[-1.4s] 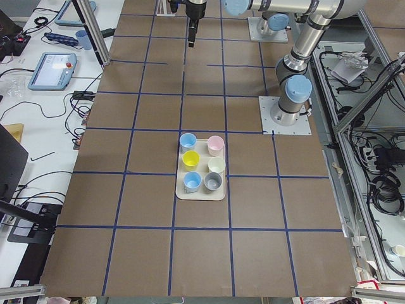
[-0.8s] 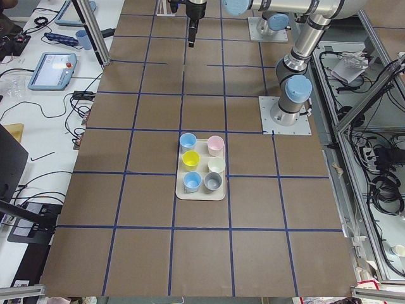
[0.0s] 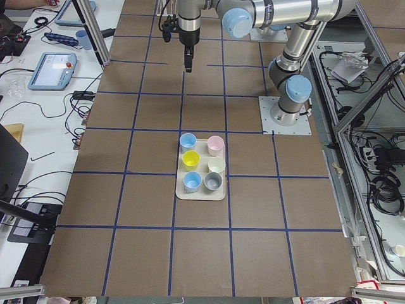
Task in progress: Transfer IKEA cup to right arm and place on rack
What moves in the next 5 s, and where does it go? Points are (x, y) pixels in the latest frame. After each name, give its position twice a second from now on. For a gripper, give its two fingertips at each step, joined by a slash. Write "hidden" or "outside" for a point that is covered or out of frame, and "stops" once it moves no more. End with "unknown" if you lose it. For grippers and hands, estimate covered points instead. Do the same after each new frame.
yellow cup: (191, 160) (191, 160) (191, 160) (191, 160) (191, 160) (191, 160) (191, 160) (191, 160) (191, 154) (189, 134) (187, 114)
robot's left gripper: (189, 69)/(190, 54) (185, 106)/(190, 89) (180, 144)/(190, 127) (178, 167)/(189, 150) (179, 173)/(190, 157) (182, 176)/(192, 160) (183, 174)/(193, 161) (184, 170)/(189, 162) (186, 166)/(187, 165) (181, 162)/(182, 161) (179, 141)/(179, 140)

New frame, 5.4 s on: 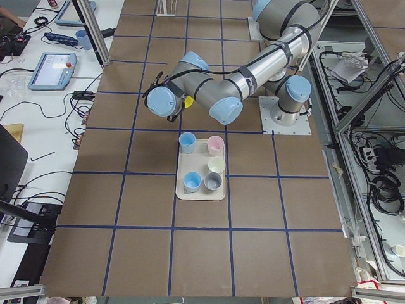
yellow cup: (185, 100) (185, 61) (184, 23) hidden hidden hidden hidden hidden hidden hidden hidden
robot's left gripper: (181, 111)/(181, 111) (180, 58)/(180, 57) (188, 26)/(188, 25) (188, 3)/(188, 3) outside outside outside stops

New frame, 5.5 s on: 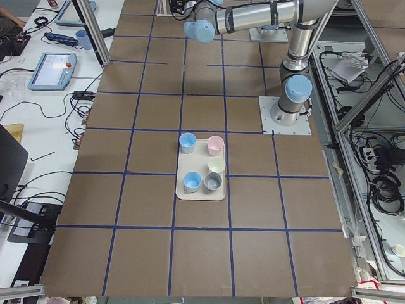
robot's left gripper: outside outside outside outside outside outside (191, 11)/outside (190, 45)/(192, 32) (181, 61)/(186, 47) (183, 46)/(187, 36) (184, 49)/(187, 36)

